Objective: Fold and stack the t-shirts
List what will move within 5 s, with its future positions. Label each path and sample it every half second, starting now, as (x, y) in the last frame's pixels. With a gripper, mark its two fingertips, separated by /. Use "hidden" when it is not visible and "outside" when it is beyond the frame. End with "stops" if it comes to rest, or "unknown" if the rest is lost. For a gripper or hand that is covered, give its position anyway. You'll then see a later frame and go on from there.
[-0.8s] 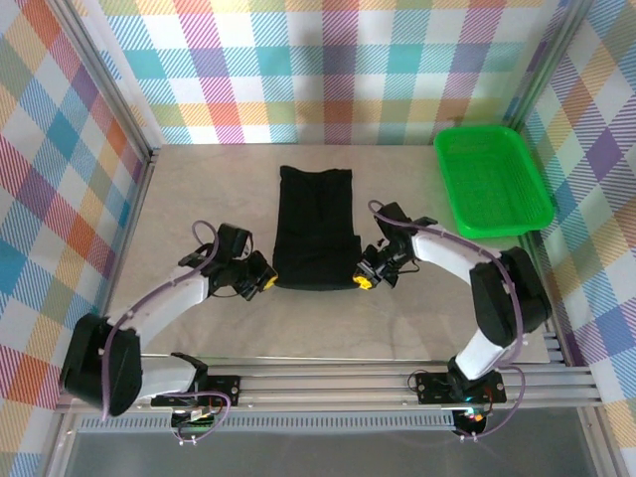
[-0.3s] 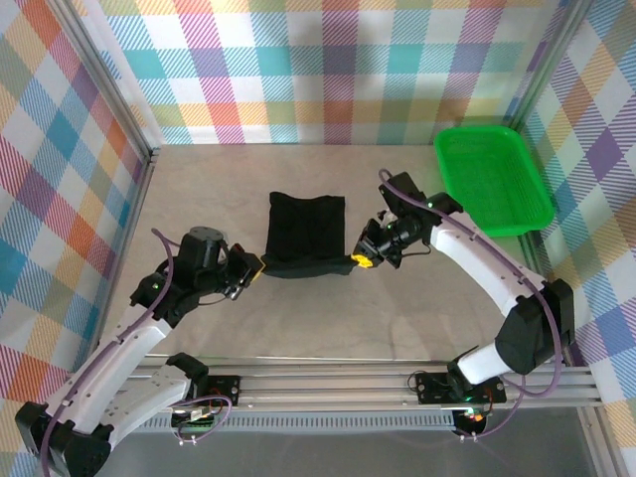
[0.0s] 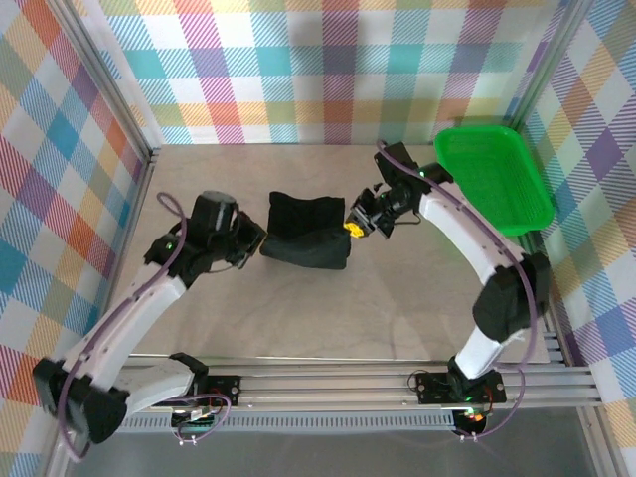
black t-shirt: (306, 233) (303, 223) (303, 223) (303, 223) (264, 201) (199, 166) stops
robot's left gripper: (262, 235)/(262, 235) (263, 195)/(271, 182) (300, 260)/(311, 239) (328, 255)/(331, 237) (288, 227)/(288, 225) (223, 184)/(223, 183) (215, 198)/(227, 174) (207, 162)/(233, 138) (159, 270)/(199, 256) (175, 266)/(208, 253) (184, 257)/(216, 246)
robot's right gripper: (349, 229)/(349, 229) (339, 166)/(347, 178) (351, 200)/(361, 211) (361, 228)/(370, 238) (369, 231)/(378, 242) (366, 234)/(374, 244) (362, 214)/(373, 227) (379, 170)/(405, 186) (431, 235)/(469, 244) (437, 252)/(472, 257) (424, 238)/(458, 241)

